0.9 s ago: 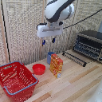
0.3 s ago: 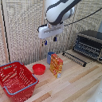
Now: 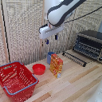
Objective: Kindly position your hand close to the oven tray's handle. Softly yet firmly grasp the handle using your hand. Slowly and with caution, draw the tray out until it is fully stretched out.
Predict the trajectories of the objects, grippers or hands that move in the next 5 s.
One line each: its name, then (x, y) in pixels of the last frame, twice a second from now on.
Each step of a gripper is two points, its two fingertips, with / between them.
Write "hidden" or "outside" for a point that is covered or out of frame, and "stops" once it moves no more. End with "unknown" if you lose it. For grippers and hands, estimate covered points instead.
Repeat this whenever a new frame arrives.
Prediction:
gripper: (56, 39)/(49, 42) (59, 37)/(52, 42) (61, 38)/(55, 44) (64, 39)/(59, 46) (72, 37)/(67, 45) (78, 39)/(73, 46) (81, 42)/(76, 49) (84, 45)/(79, 51) (88, 46)/(83, 52) (92, 46)/(86, 52) (93, 47)/(87, 52)

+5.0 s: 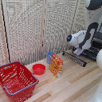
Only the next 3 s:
metal wire oven tray: (91, 46) (91, 46) (91, 46) (91, 46) (89, 47) (88, 47) (86, 48)
gripper: (93, 47)/(87, 52) (92, 47)/(90, 49) (91, 47)/(91, 47) (89, 48)/(89, 48) (85, 48)/(85, 49) (81, 50)/(81, 50) (79, 50)/(78, 51)

